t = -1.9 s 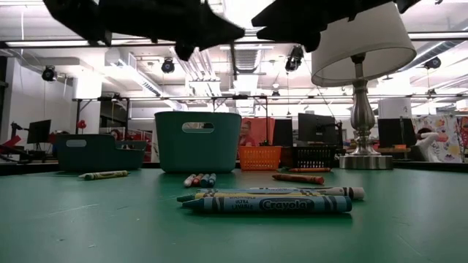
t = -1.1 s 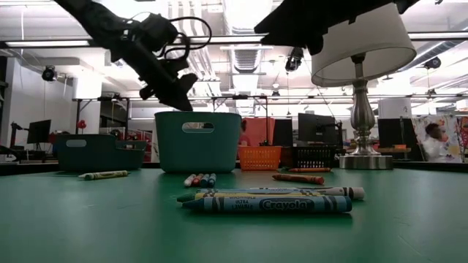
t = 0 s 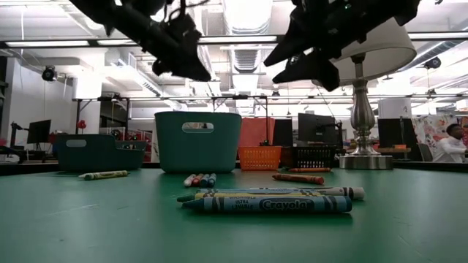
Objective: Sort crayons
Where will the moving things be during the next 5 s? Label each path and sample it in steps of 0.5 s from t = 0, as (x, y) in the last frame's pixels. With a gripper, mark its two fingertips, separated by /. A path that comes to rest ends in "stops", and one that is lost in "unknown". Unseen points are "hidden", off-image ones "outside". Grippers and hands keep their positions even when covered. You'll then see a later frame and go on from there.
red-orange crayon: (298, 178) (298, 178) (298, 178) (298, 178) (298, 178) (296, 179) (273, 124) (235, 33) (219, 1) stops
robot's left gripper: (205, 80)/(208, 79) (199, 40)/(202, 38) (183, 9)/(185, 5) (181, 12)/(183, 9) (183, 15)/(185, 12) (187, 16)/(189, 13) (194, 3)/outside outside outside outside outside
robot's right gripper: (266, 67)/(273, 81) (296, 127)/(307, 133) (309, 159)/(318, 156) (298, 161)/(308, 160) (302, 180)/(314, 178) (306, 190)/(313, 188) (309, 173)/(309, 173) (238, 58)/(238, 59) outside outside (211, 3)/(212, 3)

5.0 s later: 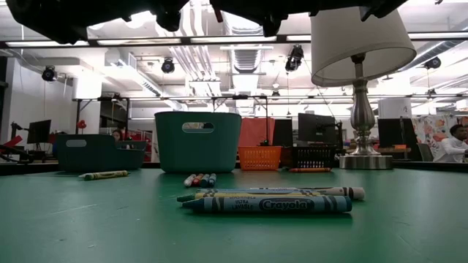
red-orange crayon: (216, 3) (179, 39) (130, 96) (124, 135) hidden hidden hidden hidden hidden hidden hidden
robot's left gripper: outside (195, 26)/(196, 25) (135, 94)/(135, 94) (124, 132)/(124, 132) (118, 132)/(122, 134) (140, 100)/(144, 100) (153, 51)/(156, 50) (154, 40)/(157, 39) (159, 41)/(162, 40) stops
robot's right gripper: (211, 3)/(212, 3) (222, 10)/(229, 19) (225, 13)/(232, 22) (225, 16)/(232, 25) (225, 19)/(233, 27) (250, 54)/(257, 60) (296, 91)/(301, 93) (400, 85)/(395, 97) outside outside outside

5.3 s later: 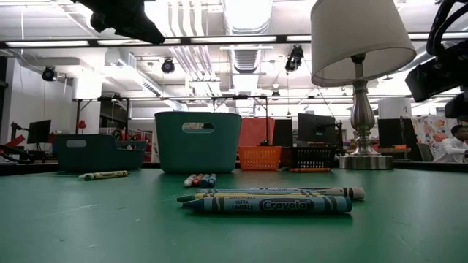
yellow-green crayon: hidden hidden hidden (340, 81) (267, 4) (240, 1) (232, 0) (235, 0) (241, 0) (208, 21) (203, 77)
robot's left gripper: (159, 41)/(162, 40) (159, 41)/(162, 40) (164, 38)/(167, 36) (211, 8)/(212, 4) outside outside outside outside outside (210, 35)/(210, 35) (200, 83)/(200, 83)
robot's right gripper: outside outside outside (317, 63)/(317, 63) outside outside outside outside outside outside outside/(254, 1)

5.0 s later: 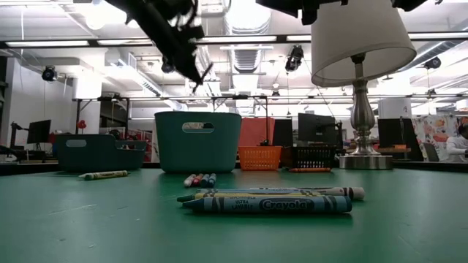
robot's left gripper: (200, 83)/(200, 83) (197, 121)/(197, 121) (192, 139)/(192, 139) (192, 148)/(193, 149) (202, 114)/(204, 114) (213, 56)/(214, 54) (193, 13)/(193, 8) (180, 3)/outside (179, 1)/outside (178, 2)/outside (178, 9)/(178, 5)
robot's right gripper: outside/(254, 1) outside/(255, 7) (250, 5)/(255, 12) (250, 6)/(255, 13) (250, 8)/(255, 17) (252, 14)/(258, 23) (272, 77)/(279, 81) (310, 119)/(315, 120) (284, 128)/(286, 129) (292, 153)/(292, 153) (297, 159)/(297, 159)

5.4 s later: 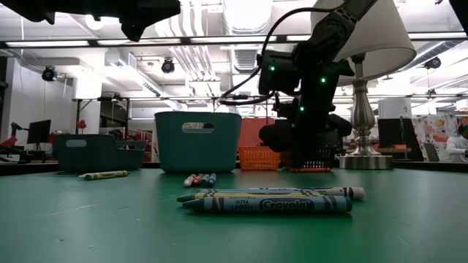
robot's left gripper: (178, 9)/(178, 5) (178, 9)/(178, 5) (181, 14)/(181, 10) (188, 17)/(188, 12) (190, 22)/(191, 16) stops
robot's right gripper: (300, 166)/(300, 165) (299, 172)/(299, 172) (312, 154)/(312, 154) (326, 155)/(326, 154) (328, 161)/(326, 160) (327, 146)/(325, 145) (324, 151)/(323, 149) (327, 166)/(327, 162) (321, 168)/(322, 164) (319, 177)/(320, 175) (323, 184)/(323, 184)

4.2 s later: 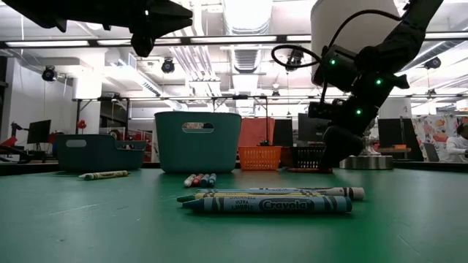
orange crayon: (310, 170) (309, 170) (309, 170) (304, 137) (259, 28) (241, 9) (232, 4) (229, 5) (216, 14) (172, 62) (131, 88)
robot's left gripper: (190, 21)/(190, 15) (190, 21)/(190, 15) (190, 21)/(190, 15) (196, 22)/(196, 16) (213, 18)/(211, 5) (224, 0)/outside outside outside outside (161, 60)/(161, 60) (117, 73)/(117, 73)
robot's right gripper: (320, 171)/(321, 168) (321, 183)/(322, 181) (321, 180)/(321, 180) (302, 137)/(302, 137) (261, 34)/(261, 35) (237, 8)/(237, 9) (231, 8)/(231, 9) (230, 9)/(230, 9) (227, 11)/(227, 18) (246, 43)/(250, 53) (246, 42)/(251, 53)

